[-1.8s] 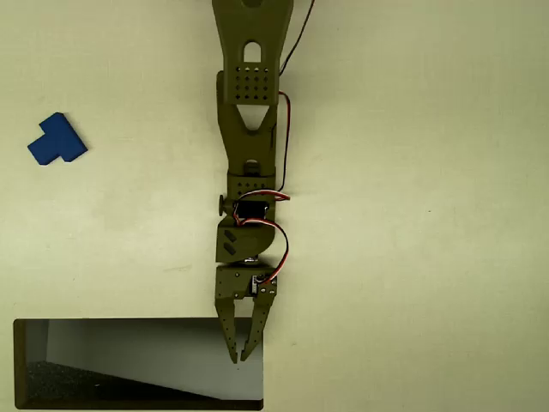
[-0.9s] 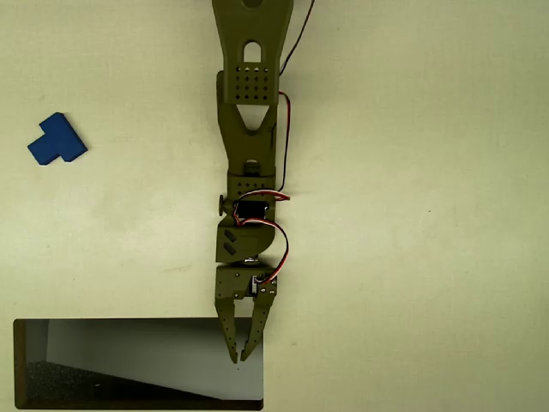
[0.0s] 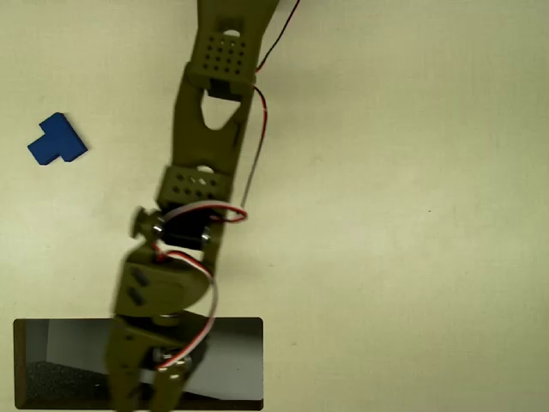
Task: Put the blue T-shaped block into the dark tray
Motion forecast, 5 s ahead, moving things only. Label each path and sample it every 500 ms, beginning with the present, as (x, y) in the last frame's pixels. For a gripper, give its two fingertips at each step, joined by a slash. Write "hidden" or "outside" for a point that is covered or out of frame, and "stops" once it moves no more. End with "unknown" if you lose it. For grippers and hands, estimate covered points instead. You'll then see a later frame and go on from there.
blue T-shaped block: (59, 140) (59, 140) (59, 140) (59, 140) (76, 169) (117, 229) (130, 244) (130, 244) (130, 244) (138, 242) (171, 237)
robot gripper: (127, 410)/(142, 410) (62, 110)/(71, 107) (3, 121)/(11, 118) (0, 110)/(5, 106) (33, 164)/(41, 160) (84, 222)/(93, 218) (81, 248)/(91, 245) (84, 204)/(92, 199) (92, 220)/(99, 216) (107, 236)/(114, 232) (146, 244)/(153, 240)

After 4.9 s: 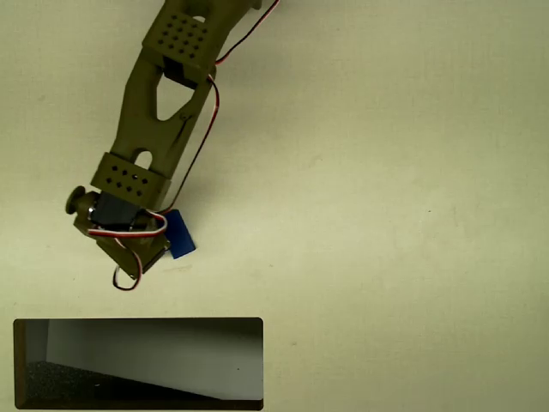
blue T-shaped block: (171, 237) hidden hidden (180, 235) (169, 250) (159, 275) (146, 334) (148, 345) (92, 331) (49, 320) (49, 320)
robot gripper: (144, 245)/(151, 241) (155, 239)/(163, 235) (165, 218)/(172, 215) (171, 209)/(179, 208) (167, 232)/(175, 231) (157, 256)/(165, 255) (141, 326)/(148, 325) (117, 347)/(124, 348) (169, 354)/(177, 354) (217, 360)/(224, 358) (229, 361)/(237, 359)

